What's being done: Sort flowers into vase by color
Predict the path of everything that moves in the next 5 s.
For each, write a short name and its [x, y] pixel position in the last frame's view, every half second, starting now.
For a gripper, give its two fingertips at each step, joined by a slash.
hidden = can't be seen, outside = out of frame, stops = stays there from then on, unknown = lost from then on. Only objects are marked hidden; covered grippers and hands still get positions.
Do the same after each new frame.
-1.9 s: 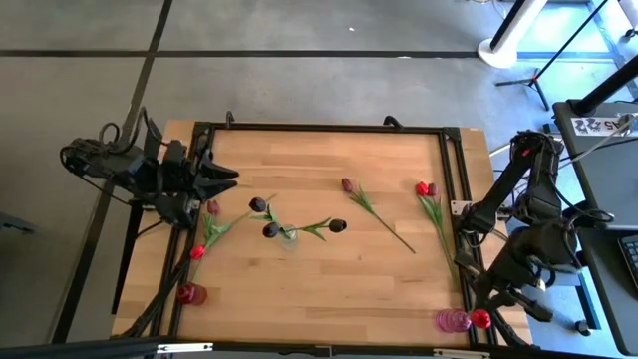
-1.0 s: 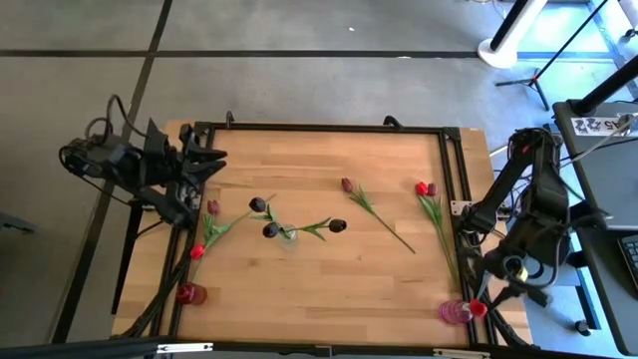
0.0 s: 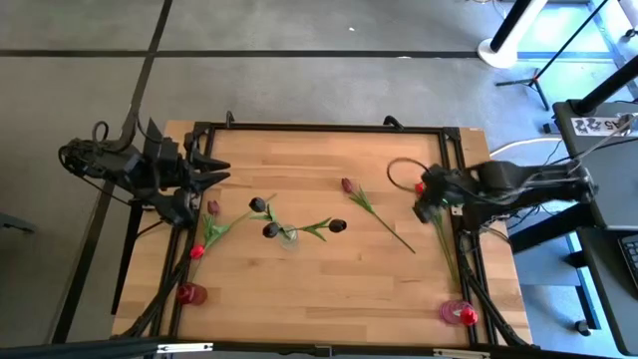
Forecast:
red tulip: [435, 221] [435, 221] [435, 221] [420, 212] [413, 212] [456, 249] [479, 270] [485, 279] [484, 280] [474, 282] [472, 280]
mauve tulip: [440, 222] [440, 222] [439, 222] [414, 212] [369, 200] [373, 195] stops
robot's left gripper: [231, 167]/[231, 175] [233, 187]/[230, 195] [229, 178]/[226, 186] [228, 179]/[226, 186] [230, 176]/[227, 184] [231, 177]/[229, 184] [240, 180]/[238, 188] [242, 166]/[241, 174] [246, 169]/[246, 176] [249, 172]/[248, 179] [249, 174]/[249, 181]
robot's right gripper: [416, 203]/[425, 195] [423, 201]/[434, 196] [417, 201]/[424, 198] [399, 187]/[400, 187] [399, 193]/[399, 193] [467, 238]/[467, 238] [480, 259]/[479, 259] [492, 275]/[492, 275] [489, 278]/[489, 278] [480, 283]/[473, 279] [487, 282]/[468, 271]

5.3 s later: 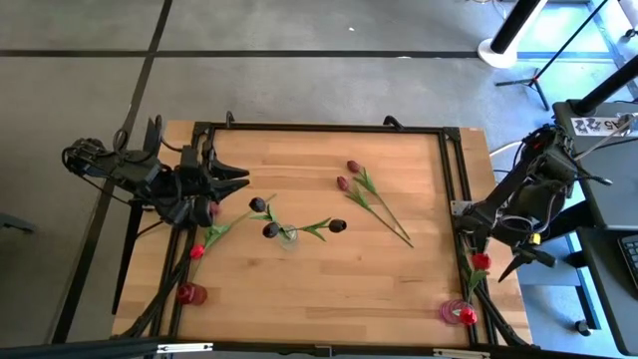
red tulip: [225, 228] [225, 228] [225, 228] [225, 228] [225, 228] [225, 228] [225, 228] [225, 228] [225, 228] [226, 213] [227, 187]
robot's left gripper: [249, 174]/[249, 181] [240, 171]/[239, 178] [234, 174]/[233, 181] [238, 170]/[240, 176] [209, 176]/[213, 178] [210, 195]/[214, 197] [211, 215]/[216, 218] [225, 224]/[230, 228] [231, 219]/[236, 223] [231, 223]/[232, 224] [234, 191]/[234, 191]
robot's right gripper: [497, 283]/[475, 270] [500, 293]/[482, 281] [500, 275]/[486, 260] [468, 227]/[460, 211] [446, 219]/[443, 201] [427, 174]/[433, 156] [404, 151]/[408, 132] [391, 161]/[394, 143] [393, 167]/[396, 149] stops

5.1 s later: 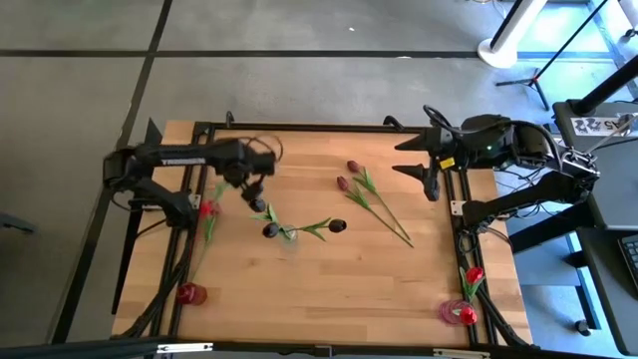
red tulip: [227, 182] hidden [280, 47] [339, 93] [362, 125] [361, 127] [376, 115] [420, 110] [462, 189] [532, 227] [528, 254]
robot's left gripper: [236, 177]/[236, 177] [236, 80]/[236, 80] [282, 41]/[282, 41] [347, 99]/[347, 99] [367, 136]/[367, 136] [365, 140]/[365, 140] [365, 139]/[364, 147] [327, 95]/[333, 111] [318, 165]/[314, 178] [321, 181]/[316, 195] [327, 188]/[323, 201]
robot's right gripper: [393, 167]/[396, 149] [393, 158]/[398, 140] [389, 138]/[395, 134] [375, 132]/[376, 135] [364, 106]/[368, 106] [346, 110]/[346, 111] [357, 102]/[357, 102] [409, 88]/[409, 88] [440, 218]/[440, 218] [535, 230]/[535, 230] [528, 278]/[528, 278]

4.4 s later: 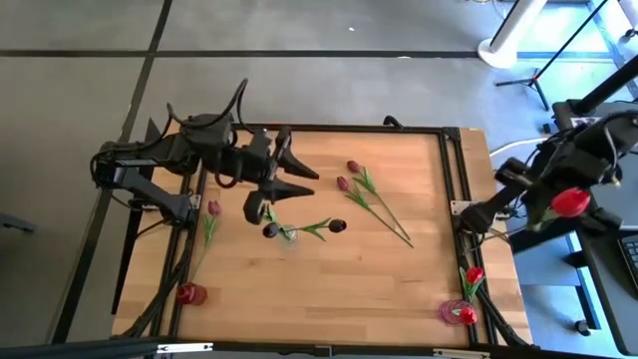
red tulip: [465, 315] [465, 315] [465, 315] [465, 315] [465, 315] [464, 314] [464, 313] [464, 313] [460, 303] stops
red tulip: [472, 286] [472, 286] [472, 286] [471, 286] [467, 287] [462, 288] [459, 288] [461, 285] [466, 288] stops
red tulip: [533, 221] [529, 248] [525, 276] [520, 298] [514, 304] [507, 311] [497, 316] [487, 317] [476, 312] stops
robot's left gripper: [317, 177]/[313, 191] [327, 188]/[323, 201] [329, 180]/[325, 193] [329, 179]/[326, 191] [329, 181]/[326, 194] [328, 182]/[326, 194] [328, 182]/[326, 194] [328, 182]/[326, 194] [340, 186]/[341, 194] [289, 171]/[297, 173] [239, 153]/[249, 153]
robot's right gripper: [525, 234]/[525, 234] [528, 270]/[528, 270] [534, 301]/[534, 301] [521, 321]/[521, 321] [516, 325]/[516, 325] [509, 328]/[509, 328] [507, 333]/[499, 330] [509, 321]/[491, 313] [511, 294]/[492, 285] [509, 259]/[490, 245] [494, 240]/[478, 224]

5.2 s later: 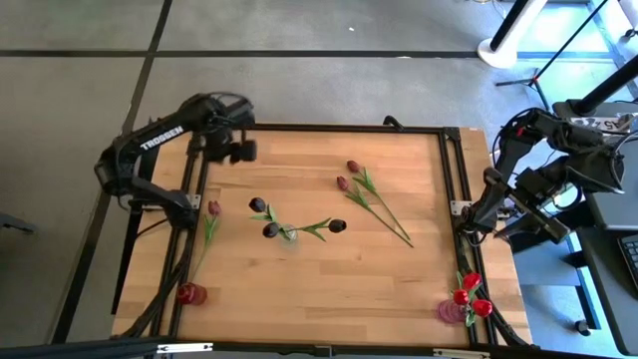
mauve tulip: [207, 237] [207, 237] [207, 237] [208, 237] [212, 232] [225, 206] [234, 179] [222, 152] [213, 131] [236, 189] [209, 183]
robot's left gripper: [224, 165]/[234, 165] [199, 198]/[209, 198] [208, 209]/[217, 210] [206, 215]/[215, 217] [211, 222]/[219, 224] [227, 212]/[227, 213] [244, 148]/[244, 148] [250, 116]/[250, 116] [213, 119]/[213, 119] [239, 185]/[239, 185] [213, 178]/[213, 178]
robot's right gripper: [491, 239]/[475, 223] [483, 234]/[470, 218] [481, 233]/[469, 217] [479, 234]/[467, 219] [479, 246]/[467, 231] [479, 249]/[467, 234] [477, 244]/[465, 227] [470, 231]/[460, 214] [469, 230]/[460, 212] [467, 223]/[459, 207] [464, 209]/[458, 194]

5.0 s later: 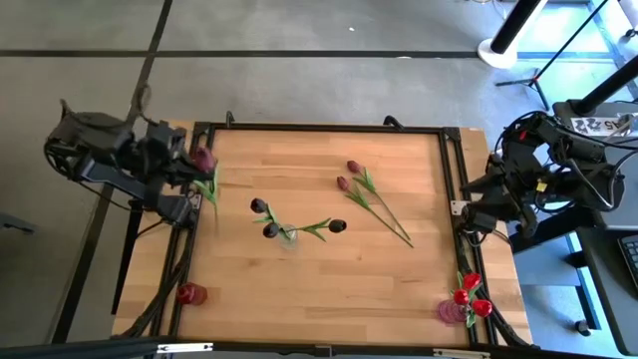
mauve tulip: [209, 183] [217, 188] [217, 202] [159, 220] [146, 238] [159, 246] [161, 251] [168, 259] [170, 256] [166, 244] [163, 244]
robot's left gripper: [213, 178]/[213, 178] [220, 179]/[220, 179] [215, 199]/[215, 199] [151, 215]/[151, 215] [119, 224]/[119, 224] [154, 239]/[154, 239] [156, 247]/[156, 247] [162, 250]/[162, 251] [161, 251]/[161, 251] [166, 241]/[166, 241] [159, 243]/[159, 243]
robot's right gripper: [464, 209]/[458, 194] [468, 165]/[463, 152] [470, 138]/[469, 127] [472, 152]/[470, 143] [452, 185]/[454, 173] [438, 193]/[441, 181] [439, 191]/[442, 179] [439, 189]/[442, 177] [439, 189]/[443, 176] [439, 189]/[443, 177] [442, 182]/[446, 170]

